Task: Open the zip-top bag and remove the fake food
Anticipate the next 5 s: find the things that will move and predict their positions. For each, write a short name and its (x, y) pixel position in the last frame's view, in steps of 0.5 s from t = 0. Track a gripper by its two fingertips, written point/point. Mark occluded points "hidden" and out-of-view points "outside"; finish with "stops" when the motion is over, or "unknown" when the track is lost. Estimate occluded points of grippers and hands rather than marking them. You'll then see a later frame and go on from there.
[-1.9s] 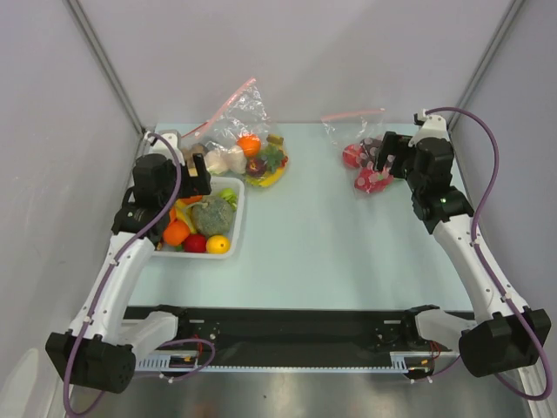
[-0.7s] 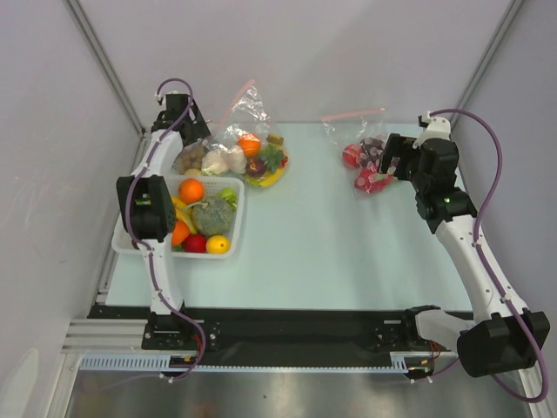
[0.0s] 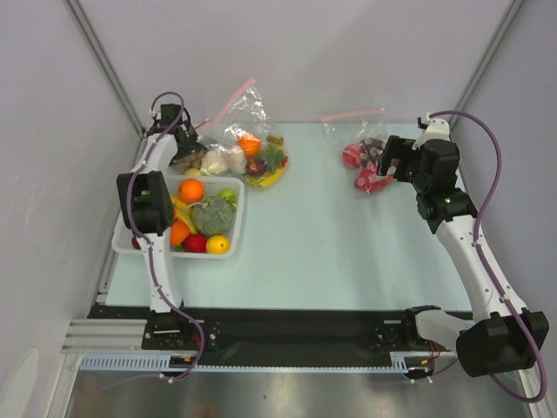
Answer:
clear zip-top bag with orange zipper: (198, 152) (197, 150) (189, 135) (193, 107) (225, 131) (279, 192) (288, 219) (292, 232) (292, 237) (296, 245) (298, 240)
bunch of tan longan fruit: (192, 159) (194, 155) (190, 130) (195, 101) (230, 127) (281, 196) (293, 221) (297, 232) (296, 236) stops
white fake cauliflower: (215, 162) (215, 161) (196, 152) (202, 129) (233, 160) (271, 225) (283, 245) (288, 254) (290, 259) (304, 268) (307, 262)
yellow fake pear: hidden hidden (170, 145) (169, 126) (193, 149) (240, 201) (257, 229) (265, 242) (264, 249) (270, 265) (272, 261)
dark green fake avocado: hidden hidden hidden (211, 102) (252, 130) (304, 204) (310, 226) (312, 236) (315, 239) (318, 241) (316, 235)
robot's left gripper: (175, 163)/(197, 151) (189, 154)/(189, 154) (188, 123)/(188, 123) (182, 87)/(182, 87) (214, 101)/(214, 101) (280, 180)/(280, 180) (297, 215)/(297, 215) (285, 218)/(296, 219) (286, 228)/(295, 229) (290, 243)/(299, 244) (283, 242)/(306, 247)
robot's right gripper: (381, 157)/(412, 160) (381, 157)/(412, 160) (380, 157)/(411, 160) (379, 157)/(410, 160) (373, 160)/(402, 161) (366, 173)/(394, 174) (363, 192)/(390, 196) (337, 228)/(357, 235) (325, 223)/(340, 230) (319, 219)/(330, 223) (322, 217)/(322, 217)

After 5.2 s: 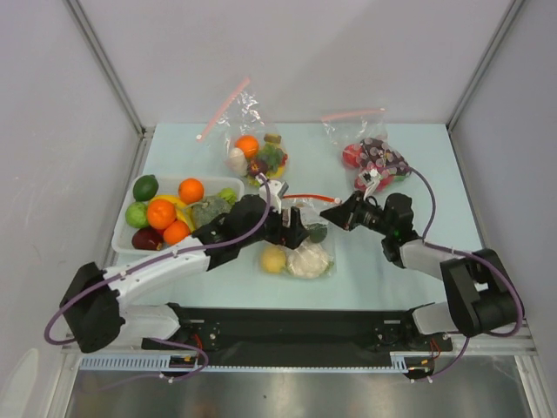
clear zip-top bag with orange zipper: (298, 237) (298, 214) (314, 231) (307, 236) (304, 241) (304, 243) (304, 243) (304, 243) (303, 245) (303, 245) (309, 246)
bunch of tan longan fruit: (294, 238) (294, 215) (304, 238) (298, 243) (294, 247) (294, 248) (294, 248) (294, 248) (293, 249) (293, 249) (298, 249)
white fake cauliflower: (308, 259) (301, 238) (330, 253) (329, 253) (327, 255) (326, 257) (326, 257) (326, 257) (326, 259) (326, 258) (335, 255)
yellow fake pear: (273, 259) (269, 221) (297, 256) (297, 259) (296, 264) (296, 266) (296, 266) (296, 266) (294, 266) (295, 266) (302, 266)
dark green fake avocado: (315, 233) (319, 224) (334, 233) (329, 241) (323, 247) (324, 249) (324, 249) (324, 249) (324, 253) (324, 252) (328, 248)
robot's left gripper: (282, 222)/(307, 232) (297, 191)/(313, 210) (295, 212)/(308, 233) (306, 190)/(319, 212) (324, 196)/(331, 213) (332, 199)/(334, 213) (332, 204)/(335, 216) (337, 204)/(338, 212) (335, 214)/(337, 219) stops
robot's right gripper: (321, 212)/(321, 212) (324, 212)/(324, 212) (335, 206)/(335, 206) (327, 219)/(327, 219) (322, 225)/(322, 225) (322, 228)/(322, 228) (322, 228)/(322, 228) (322, 229)/(322, 229) (322, 231)/(322, 231) (323, 231)/(323, 231) (332, 220)/(332, 220)

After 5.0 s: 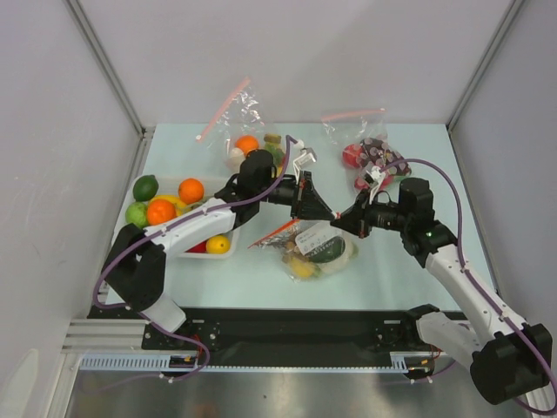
clear zip-top bag with orange zipper: (309, 246) (308, 247) (307, 249) (309, 247) (314, 243) (318, 234) (321, 220) (324, 214) (327, 212) stops
bunch of tan longan fruit: (298, 249) (297, 250) (296, 253) (297, 252) (301, 249) (309, 243) (312, 230) (315, 223) (319, 217) stops
white fake cauliflower: (335, 255) (334, 254) (331, 254) (333, 253) (338, 251) (336, 244) (333, 230) (332, 224) stops
yellow fake pear: (302, 266) (303, 268) (301, 270) (302, 269) (305, 266) (310, 264) (314, 253) (317, 247) (325, 247) stops
dark green fake avocado: (328, 248) (328, 247) (326, 249) (328, 248) (331, 244) (336, 232) (336, 217) (338, 208) (341, 201) stops
robot's left gripper: (334, 216)/(334, 216) (332, 218)/(332, 218) (332, 218)/(332, 218) (326, 214)/(326, 214) (317, 215)/(317, 215) (300, 227)/(300, 227) (288, 234)/(288, 234) (299, 234)/(299, 234) (314, 229)/(314, 229) (316, 230)/(316, 230) (314, 224)/(322, 233)
robot's right gripper: (331, 221)/(331, 221) (331, 221)/(334, 216) (325, 223)/(325, 222) (335, 216)/(335, 216) (339, 209)/(339, 209) (339, 192)/(339, 192) (336, 177)/(336, 177) (339, 170)/(345, 168) (345, 169)/(359, 168) (329, 182)/(342, 180) (336, 185)/(336, 185)

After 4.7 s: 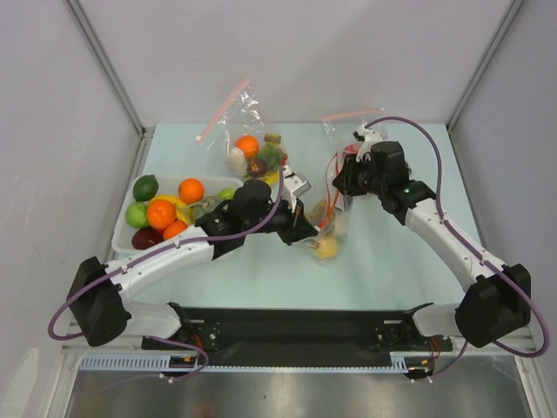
clear zip-top bag with orange zipper: (328, 212) (327, 212) (325, 214) (321, 216) (320, 216) (320, 217) (321, 218) (319, 220) (317, 222) stops
bunch of tan longan fruit: (319, 217) (319, 218) (318, 218) (317, 218) (317, 220) (317, 222) (316, 225) (313, 229) (313, 233) (312, 230) (309, 227)
white fake cauliflower: (335, 223) (335, 224) (334, 225) (333, 226) (332, 226) (331, 226) (330, 226) (330, 225) (331, 224) (329, 219) (327, 214)
dark green fake avocado: (342, 200) (341, 201) (336, 202) (332, 202) (329, 201) hidden hidden hidden hidden hidden (317, 200)
robot's left gripper: (317, 232)/(317, 232) (311, 191)/(329, 205) (312, 198)/(324, 203) (296, 192)/(296, 192) (277, 189)/(291, 194) (306, 181)/(322, 193) (315, 200)/(329, 213) (302, 218)/(317, 232) (309, 244)/(314, 250) (306, 250)/(306, 250) (296, 237)/(296, 237)
robot's right gripper: (334, 182)/(338, 181) (335, 185)/(335, 185) (334, 190)/(334, 190) (344, 191)/(344, 191) (341, 190)/(341, 190) (334, 193)/(334, 193) (334, 193)/(334, 193) (334, 195)/(334, 195) (334, 201)/(334, 201) (336, 203)/(353, 199) (339, 231)/(358, 229)

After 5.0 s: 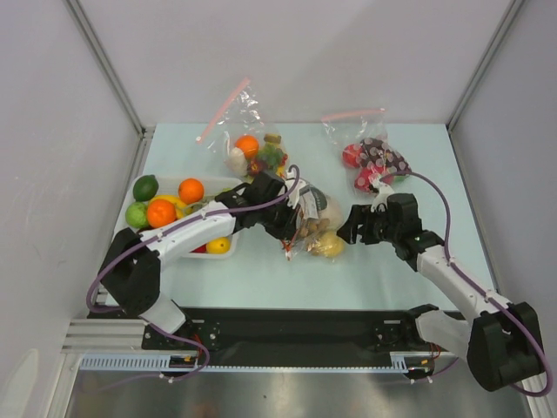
bunch of tan longan fruit: (309, 227) (308, 227) (299, 214) (298, 196) (296, 190) (290, 195) (292, 217) (284, 221) (243, 208) (224, 199) (223, 192)
yellow fake pear: (328, 245) (327, 244) (330, 242) (328, 240) (331, 240) (337, 241) (346, 239) stops
dark green fake avocado: (317, 200) (313, 201) (312, 200) (309, 205) (309, 209) (308, 212) (305, 214) (304, 214) (305, 223) (305, 227) (305, 228)
robot's left gripper: (296, 237)/(296, 237) (296, 238)/(296, 238) (288, 225)/(288, 225) (294, 206)/(294, 206) (294, 204)/(294, 204) (282, 200)/(282, 200) (279, 223)/(279, 223) (270, 227)/(270, 227) (231, 210)/(231, 210) (218, 216)/(218, 216) (219, 198)/(219, 198)
robot's right gripper: (338, 232)/(357, 230) (329, 228)/(344, 226) (338, 226)/(338, 226) (339, 225)/(339, 225) (342, 225)/(342, 225) (347, 225)/(347, 225) (352, 219)/(352, 219) stops

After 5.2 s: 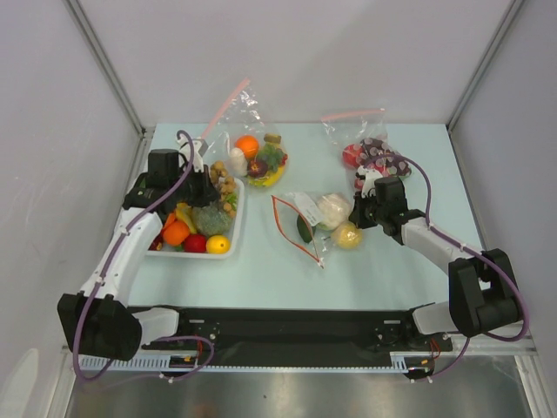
robot's left gripper: (219, 195)/(219, 195) (224, 202)/(224, 202) (214, 199)/(231, 201) (202, 193)/(228, 195) (225, 184)/(250, 196) (276, 219)/(288, 227) (288, 223)/(300, 230) (292, 222)/(311, 231) (292, 220)/(311, 229) (293, 223)/(306, 230) (293, 221)/(305, 229)

